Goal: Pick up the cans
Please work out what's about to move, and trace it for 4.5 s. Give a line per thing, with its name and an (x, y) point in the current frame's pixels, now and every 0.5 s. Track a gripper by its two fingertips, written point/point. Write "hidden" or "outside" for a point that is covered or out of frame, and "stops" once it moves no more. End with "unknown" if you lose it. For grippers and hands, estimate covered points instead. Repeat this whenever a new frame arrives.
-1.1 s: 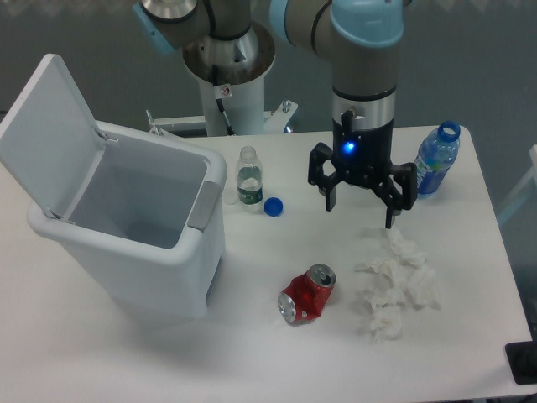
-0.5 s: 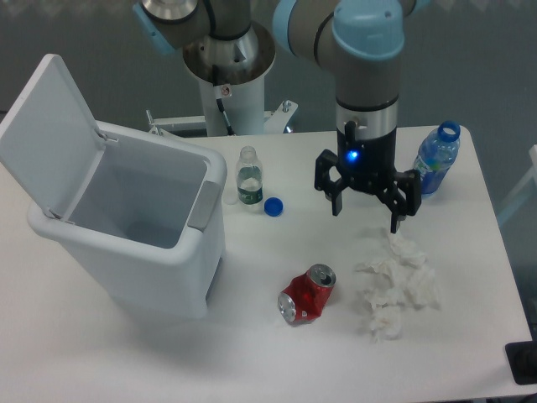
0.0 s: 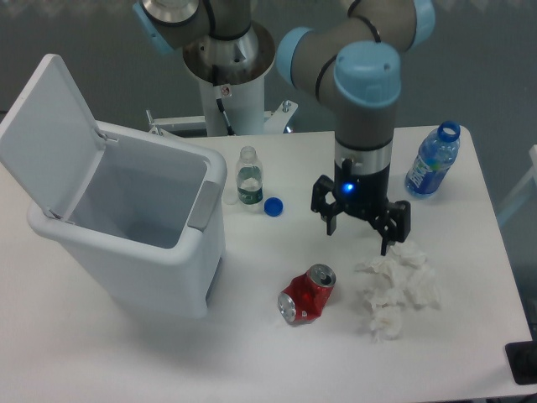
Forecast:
crushed red can: (307, 295) (307, 295) (307, 295) (307, 295) (307, 295) (306, 294) (312, 293) (327, 292) (342, 291) (351, 290)
gripper: (384, 251)/(334, 232) (356, 277)/(315, 251) (349, 284)/(312, 256) (340, 287)/(305, 260) (338, 288)/(303, 260) (333, 287)/(307, 265) (334, 287)/(309, 267) (333, 285)/(313, 270) (364, 287)/(340, 272) (386, 269)/(364, 253)

